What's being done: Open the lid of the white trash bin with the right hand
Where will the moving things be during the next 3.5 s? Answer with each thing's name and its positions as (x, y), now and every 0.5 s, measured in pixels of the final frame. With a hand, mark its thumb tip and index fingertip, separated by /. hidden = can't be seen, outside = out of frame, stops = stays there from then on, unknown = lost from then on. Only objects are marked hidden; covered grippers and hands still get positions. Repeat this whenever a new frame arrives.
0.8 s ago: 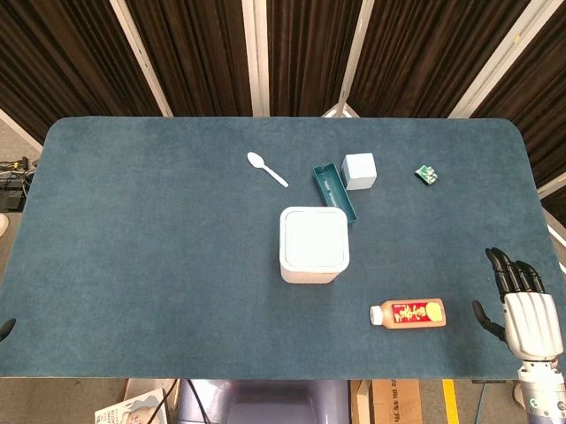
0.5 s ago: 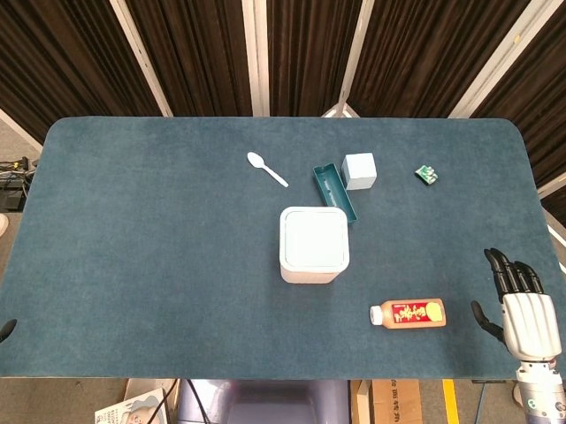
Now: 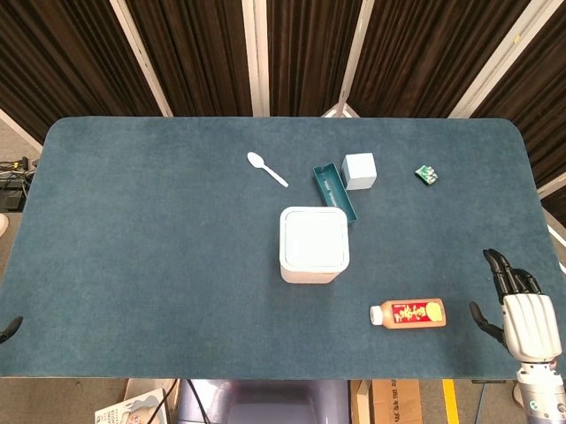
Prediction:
right hand: (472, 303)/(485, 251) (444, 296)/(439, 249) (402, 286)/(379, 248) (365, 278)/(338, 245) (350, 282)/(323, 253) (351, 283)/(327, 252) (396, 282)/(385, 237) (446, 284)/(450, 231)

